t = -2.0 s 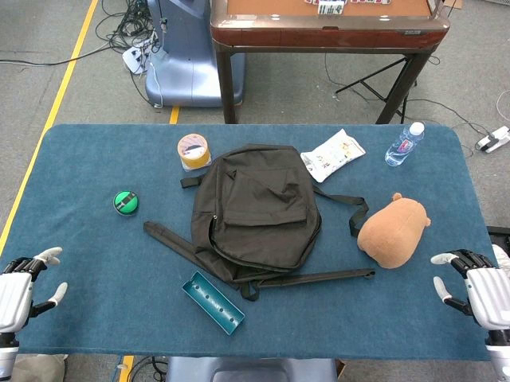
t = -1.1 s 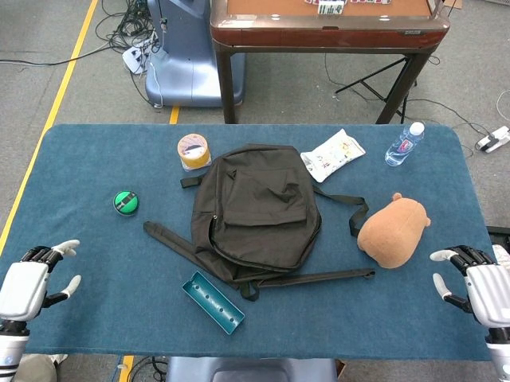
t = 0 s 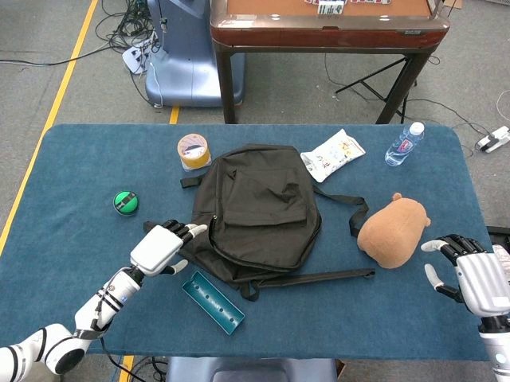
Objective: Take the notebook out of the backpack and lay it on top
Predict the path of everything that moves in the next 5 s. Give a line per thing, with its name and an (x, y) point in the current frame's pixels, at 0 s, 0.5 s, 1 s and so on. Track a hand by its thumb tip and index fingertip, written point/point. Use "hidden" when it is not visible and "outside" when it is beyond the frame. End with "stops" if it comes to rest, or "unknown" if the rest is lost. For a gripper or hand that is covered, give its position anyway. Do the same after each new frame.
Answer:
left robot hand: (186, 262)/(206, 227) (214, 267)/(229, 236) (229, 262)/(240, 236) (231, 251)/(240, 235) (230, 233)/(236, 221) (226, 219)/(231, 209) (218, 212)/(223, 203) (216, 209)/(221, 201) (215, 207)/(220, 198) stops
right robot hand: (427, 265)/(422, 247) (433, 263)/(428, 245) (441, 263)/(437, 244) (440, 263)/(435, 245) (401, 273)/(393, 256) (333, 286)/(321, 273) (282, 272)/(272, 263) (264, 252)/(256, 240) (263, 245)/(256, 227) (261, 243)/(257, 224) (258, 240)/(254, 221)

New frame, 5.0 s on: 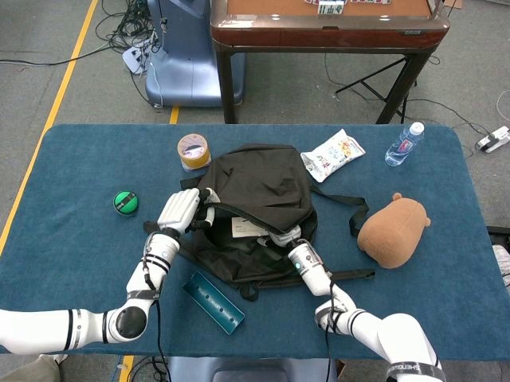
white notebook with yellow spine: (257, 205) (254, 201) (252, 198) (253, 197) (254, 201) (257, 220) (275, 237) (293, 225) (287, 201) (261, 214) (270, 236)
left robot hand: (212, 208)/(218, 200) (210, 208)/(218, 200) (210, 206)/(216, 198) (208, 204)/(214, 196) (202, 203)/(210, 195) (200, 202)/(206, 193) (195, 210)/(201, 197) (194, 232)/(201, 199) (185, 241)/(191, 196) (169, 237)/(172, 193) (140, 238)/(140, 193)
right robot hand: (258, 240)/(254, 221) (253, 233)/(251, 217) (249, 226)/(249, 213) (252, 220)/(250, 210) (257, 225)/(254, 214) (265, 236)/(261, 227) (292, 238)/(287, 230) (314, 217)/(308, 208) (299, 192)/(294, 182) (272, 212)/(264, 199) (305, 256)/(286, 212)

